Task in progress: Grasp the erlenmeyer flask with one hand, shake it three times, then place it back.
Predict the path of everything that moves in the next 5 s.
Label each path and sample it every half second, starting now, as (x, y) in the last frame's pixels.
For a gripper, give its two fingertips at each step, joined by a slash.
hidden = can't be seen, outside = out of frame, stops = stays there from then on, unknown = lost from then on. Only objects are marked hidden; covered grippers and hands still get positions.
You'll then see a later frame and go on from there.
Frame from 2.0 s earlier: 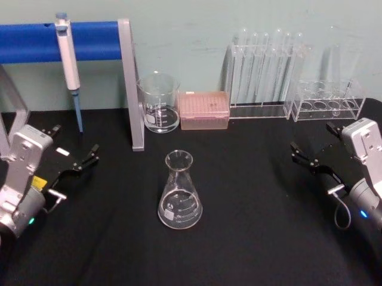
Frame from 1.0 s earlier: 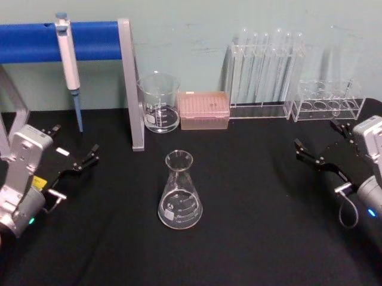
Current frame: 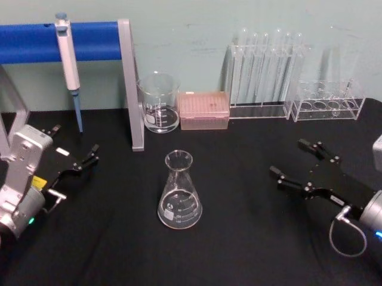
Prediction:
robot's right gripper: (275, 170)/(302, 144) (238, 185)/(261, 155) (214, 193)/(232, 161) (198, 190)/(215, 158) (183, 184)/(199, 152) (174, 182)/(189, 151) (169, 182)/(184, 152) (165, 184)/(181, 153) (166, 184)/(181, 153) (166, 183)/(181, 153) (167, 178)/(178, 157)

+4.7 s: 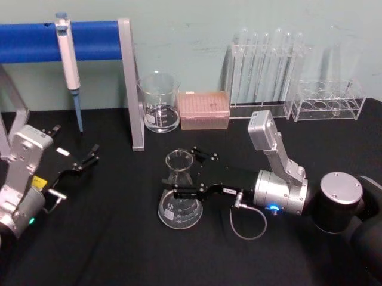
glass erlenmeyer flask: (180, 192) (180, 192) (181, 191) (182, 177) (187, 151) (195, 129) (188, 133) (165, 148) (159, 152) (226, 122) (274, 115)
robot's right gripper: (166, 182)/(181, 153) (169, 175)/(177, 160) (169, 174)/(177, 160) (170, 170)/(178, 156) (179, 127)/(188, 113) (192, 106)/(203, 93) (178, 114)/(188, 101) (133, 144)/(142, 127) (144, 133)/(154, 117) (226, 94)/(241, 84) (285, 87)/(302, 80)

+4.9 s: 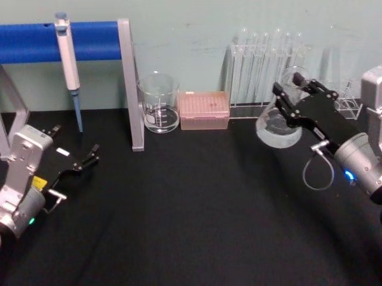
glass erlenmeyer flask: (284, 111) (238, 127) (193, 143) (204, 137) (230, 125) (226, 127) (214, 132) (199, 139) (178, 148) (177, 153) (181, 163)
robot's right gripper: (282, 87)/(299, 79) (255, 95)/(271, 86) (182, 121)/(195, 108) (160, 131)/(172, 117) (215, 104)/(228, 93) (274, 91)/(290, 83) (246, 98)/(261, 89) (184, 119)/(197, 107) (168, 126)/(180, 113) (166, 132)/(177, 118) (172, 145)/(182, 131)

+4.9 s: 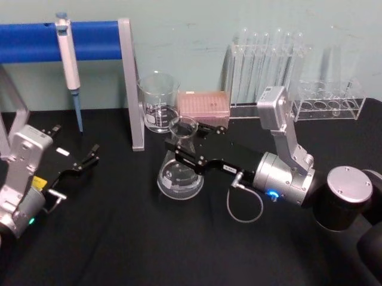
glass erlenmeyer flask: (181, 161) (181, 169) (182, 177) (183, 184) (183, 187) stops
robot's right gripper: (171, 142)/(181, 129) (173, 155)/(182, 142) (172, 161)/(181, 148) (171, 165)/(181, 152) (172, 169)/(181, 156) (173, 170)/(182, 157) (173, 170)/(182, 157) (173, 170)/(182, 157) (169, 176)/(186, 153) (168, 178)/(188, 151) (172, 179)/(192, 151)

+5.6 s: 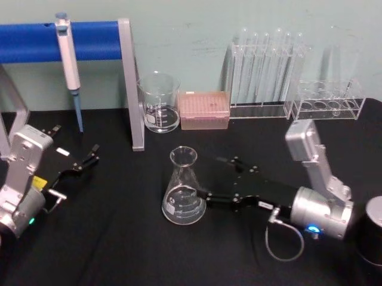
robot's right gripper: (201, 190)/(222, 162) (246, 143)/(275, 122) (260, 134)/(290, 120) (256, 142)/(286, 129) stops

